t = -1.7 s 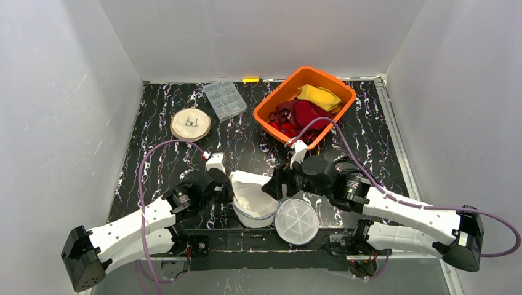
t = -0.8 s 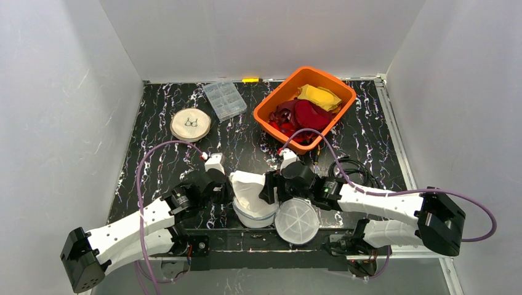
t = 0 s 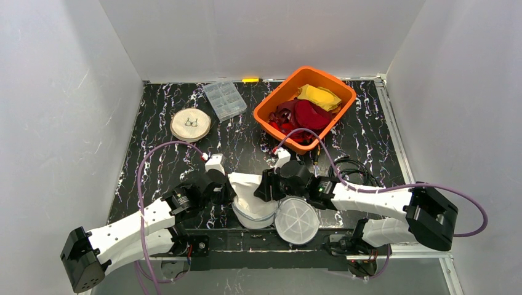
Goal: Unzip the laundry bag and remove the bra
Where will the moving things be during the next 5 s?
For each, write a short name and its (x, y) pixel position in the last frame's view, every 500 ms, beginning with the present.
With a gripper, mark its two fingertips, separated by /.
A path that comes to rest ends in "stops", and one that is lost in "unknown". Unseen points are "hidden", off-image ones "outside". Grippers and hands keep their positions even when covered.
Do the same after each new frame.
white bra: (254, 195) (253, 195) (254, 194) (256, 187) (261, 172) (273, 163) (271, 170) (267, 174) (274, 154) (290, 117) (314, 97)
round white mesh laundry bag: (274, 213) (274, 214) (274, 216) (274, 215) (274, 211) (274, 201) stops
robot's left gripper: (235, 192)/(236, 192) (235, 192)/(236, 192) (230, 192)/(231, 192) (230, 187)/(231, 187) (236, 176)/(237, 176) (243, 161)/(244, 160) (236, 169)/(239, 169) (229, 185)/(240, 183) (232, 188)/(239, 187) (219, 187)/(231, 185) (216, 189)/(229, 186)
robot's right gripper: (254, 193)/(263, 190) (260, 191)/(260, 191) (261, 193)/(261, 193) (265, 179)/(265, 179) (271, 168)/(271, 168) (286, 159)/(286, 159) (286, 167)/(286, 167) (276, 170)/(276, 170) (284, 161)/(284, 161) (312, 117)/(312, 117) (329, 102)/(329, 102)

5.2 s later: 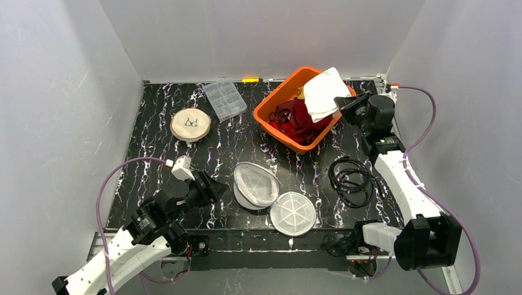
white bra: (325, 94) (316, 94) (313, 102) (315, 103) stops
robot's left gripper: (216, 188)/(228, 185) (218, 191)/(230, 187) (217, 191)/(229, 187) (217, 192)/(229, 187) (219, 189)/(231, 185) (215, 190)/(228, 187) (211, 188)/(226, 185) (205, 178)/(225, 179) (216, 166)/(236, 174) (228, 161)/(242, 168) (233, 160)/(241, 164)
robot's right gripper: (337, 99)/(337, 99) (327, 96)/(327, 96) (323, 107)/(325, 110) (331, 93)/(342, 104) (310, 93)/(317, 96) (306, 105)/(312, 108) (304, 107)/(314, 112) (301, 91)/(315, 95) (302, 171)/(314, 173) (307, 192)/(318, 194) (310, 197)/(320, 199)

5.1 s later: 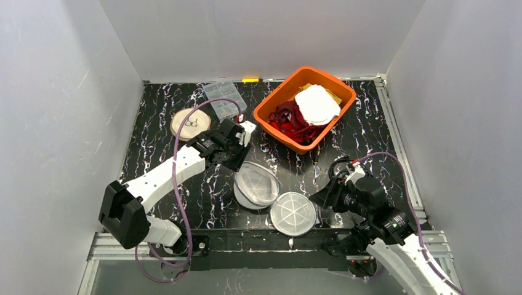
round white mesh laundry bag: (274, 199) (271, 201) (269, 204) (268, 205) (269, 204) (271, 198) (272, 182) (275, 172) (278, 164) (276, 168) (273, 182)
robot's left gripper: (233, 161)/(240, 166) (234, 170)/(236, 170) (229, 178)/(230, 178) (229, 184)/(230, 183) (229, 183)/(230, 183) (230, 184)/(231, 183) (232, 185)/(233, 184) (231, 152)/(232, 152) (235, 172)/(236, 172) (237, 176)/(238, 176) (235, 185)/(236, 185)
robot's right gripper: (310, 197)/(321, 199) (311, 196)/(323, 200) (310, 205)/(322, 211) (309, 206)/(316, 210) (309, 208)/(310, 209) (314, 175)/(314, 175) (315, 170)/(315, 170) (317, 99)/(317, 99) (312, 134)/(312, 134) (311, 150)/(311, 150) (307, 168)/(312, 168)

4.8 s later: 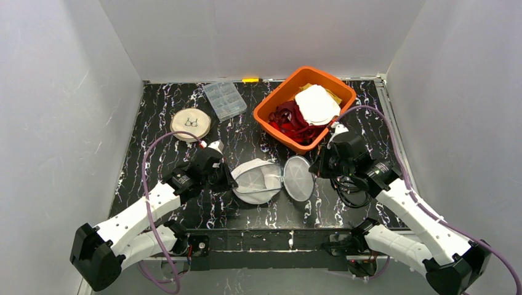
round white mesh laundry bag: (272, 180) (274, 186) (273, 186) (274, 185) (275, 185) (276, 180) (278, 175) (277, 177) (272, 177) (263, 178) (260, 180)
robot's left gripper: (236, 185)/(237, 185) (234, 185)/(235, 185) (233, 186)/(234, 185) (233, 186)/(234, 186) (234, 186)/(235, 186) (241, 183)/(242, 183) (253, 176)/(254, 176) (253, 175)/(256, 175) (249, 173)/(257, 171) (244, 171)/(256, 166) (247, 165)/(260, 157)
robot's right gripper: (310, 169)/(310, 169) (306, 176)/(321, 178) (314, 195)/(326, 203) (315, 192)/(319, 195) (322, 187)/(322, 187) (316, 152)/(316, 152) (300, 155)/(300, 155) (280, 164)/(280, 164) (273, 163)/(273, 163) (268, 164)/(268, 164) (267, 167)/(267, 167)

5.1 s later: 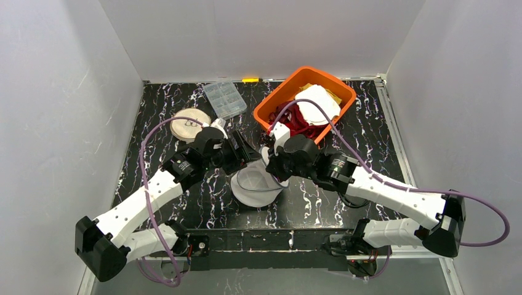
robot's left gripper: (247, 164)/(261, 156) (251, 165)/(261, 159) (257, 162)/(258, 161) (257, 162)/(258, 162) (253, 169)/(254, 169) (254, 170)/(255, 170) (253, 171)/(254, 171) (247, 170)/(248, 170) (238, 167)/(239, 167) (230, 163)/(241, 162) (230, 162)/(249, 167)
robot's right gripper: (266, 168)/(266, 168) (263, 172)/(263, 172) (260, 176)/(267, 170) (279, 172)/(296, 164) (284, 171)/(293, 171) (278, 174)/(283, 174) (277, 179)/(281, 179) (280, 179)/(280, 179) (285, 177)/(285, 177) (287, 180)/(287, 180) (290, 185)/(290, 185)

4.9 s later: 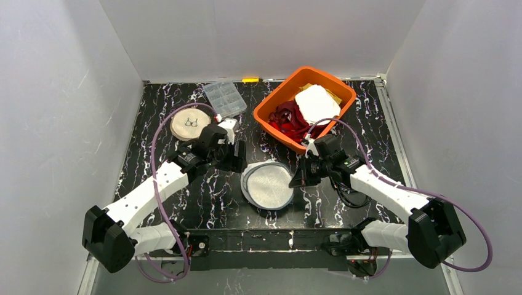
round white mesh laundry bag: (268, 186) (266, 185) (268, 185) (273, 193) (273, 197) (274, 195) (275, 193) (275, 192) (274, 192) (272, 192) (269, 193)
robot's left gripper: (228, 161)/(247, 165) (241, 166)/(255, 175) (251, 173)/(253, 173) (257, 191)/(258, 191) (250, 195)/(260, 194) (244, 197)/(255, 195) (244, 192)/(254, 191) (253, 188)/(264, 189) (252, 193)/(261, 195) (247, 195)/(254, 197) (247, 196)/(254, 197)
robot's right gripper: (290, 185)/(290, 185) (287, 184)/(287, 184) (287, 184)/(287, 184) (294, 188)/(294, 188) (291, 191)/(291, 191) (293, 192)/(293, 192) (296, 194)/(296, 194) (295, 193)/(300, 194) (295, 192)/(301, 194) (293, 193)/(300, 193) (273, 194)/(279, 191)

